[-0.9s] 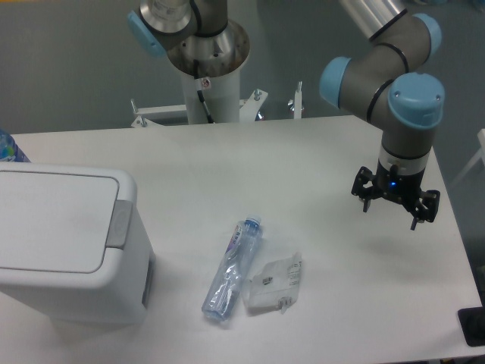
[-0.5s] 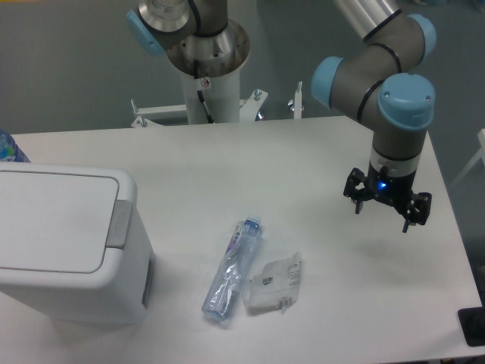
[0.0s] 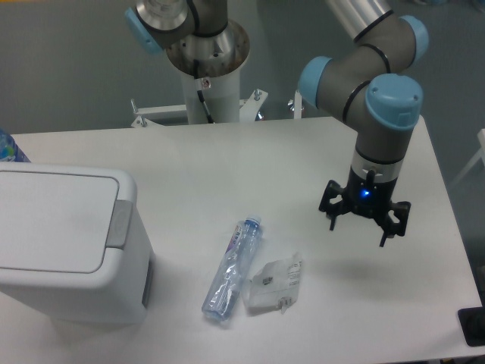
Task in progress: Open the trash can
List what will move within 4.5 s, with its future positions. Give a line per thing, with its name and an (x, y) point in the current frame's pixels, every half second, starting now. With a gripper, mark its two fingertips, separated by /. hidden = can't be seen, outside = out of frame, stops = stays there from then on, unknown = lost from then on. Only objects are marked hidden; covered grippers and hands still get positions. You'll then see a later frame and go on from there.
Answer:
gripper: (380, 242)/(335, 227) (348, 261)/(298, 256) (309, 267)/(256, 260) (239, 248)/(179, 235) (186, 246)/(128, 229) (181, 246)/(125, 228) (182, 248)/(127, 231) (182, 245)/(125, 228) (242, 239)/(184, 230) (331, 237)/(274, 231)

